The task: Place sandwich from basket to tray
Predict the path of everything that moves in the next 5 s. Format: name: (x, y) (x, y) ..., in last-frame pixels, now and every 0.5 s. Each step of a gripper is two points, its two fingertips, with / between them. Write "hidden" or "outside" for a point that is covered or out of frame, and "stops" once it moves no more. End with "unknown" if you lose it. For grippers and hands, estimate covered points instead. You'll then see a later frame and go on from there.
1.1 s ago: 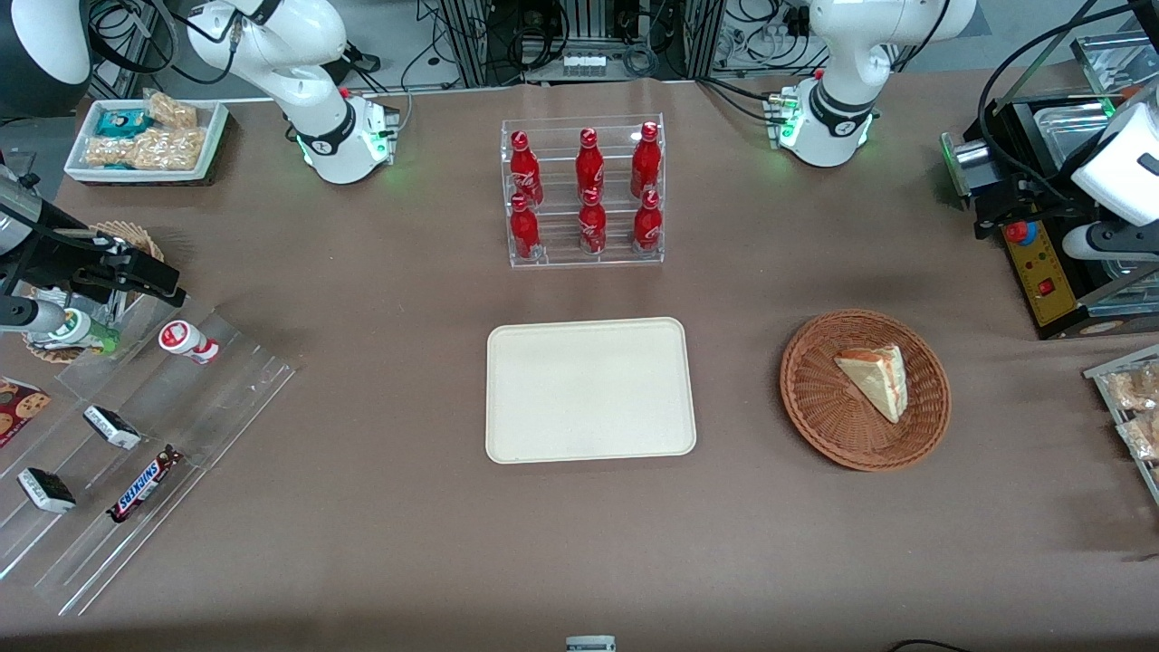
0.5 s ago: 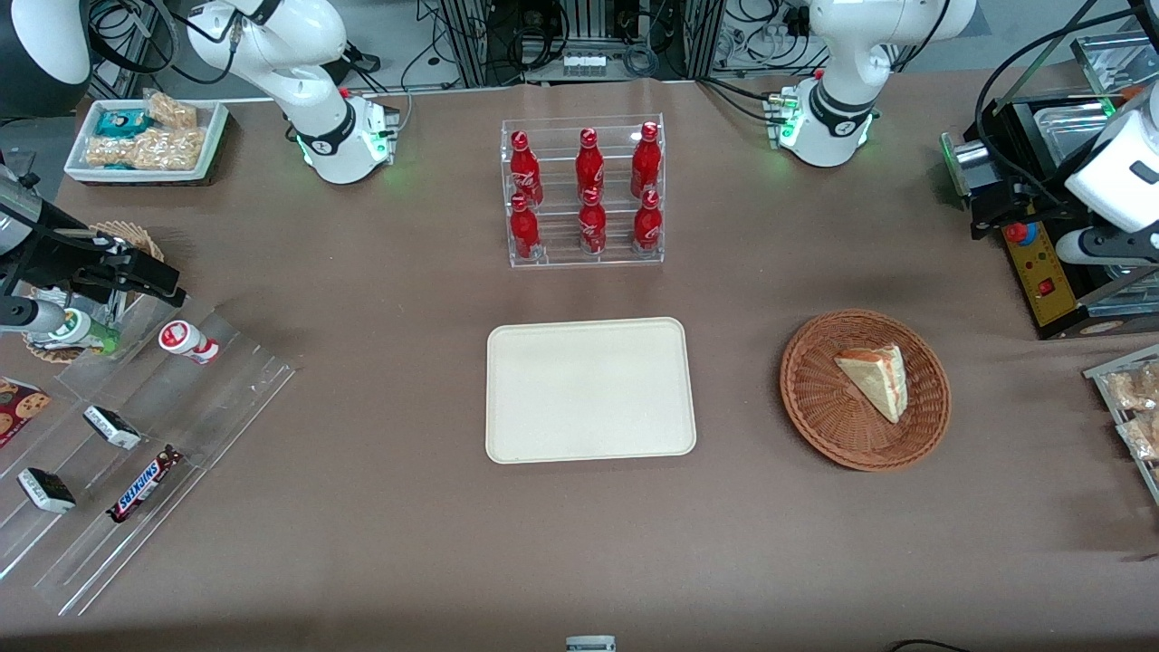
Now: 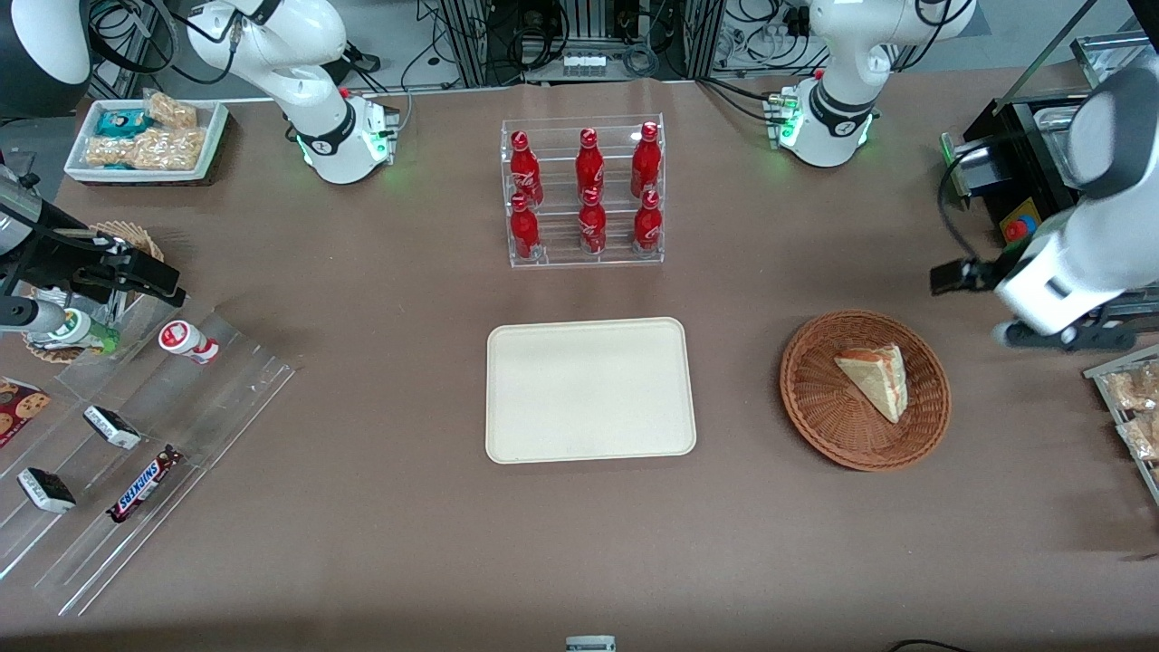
triangular sandwich: (876, 379) (876, 379) (876, 379) (877, 379) (877, 387) (786, 404) (657, 407) (595, 396) (583, 390) stops
gripper: (936, 289)/(1004, 291) (881, 340)/(937, 337) (881, 370)/(919, 340) (881, 376)/(904, 344) (891, 378)/(898, 367) (794, 396)/(800, 391) (646, 387)/(653, 385) (586, 373)/(593, 372) (577, 375)/(597, 370) (556, 364)/(611, 350) (632, 363)/(691, 341)

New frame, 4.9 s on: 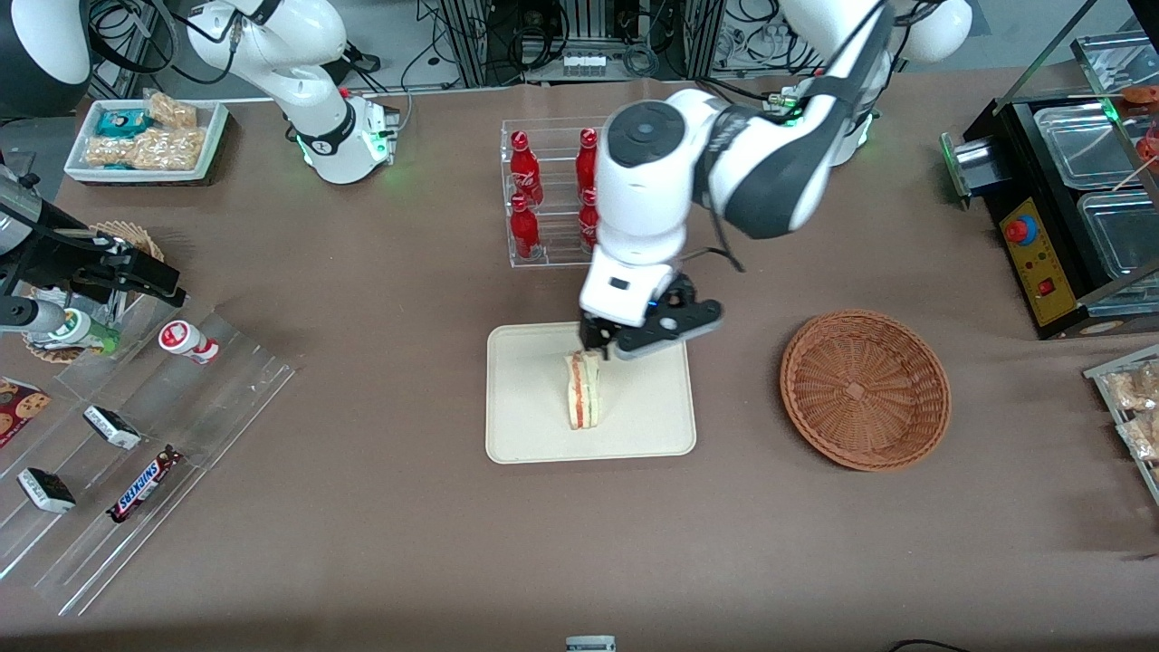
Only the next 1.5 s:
gripper: (609, 357)/(668, 336) (751, 375)/(812, 353) (893, 338)/(962, 323) (947, 276)/(1022, 273)

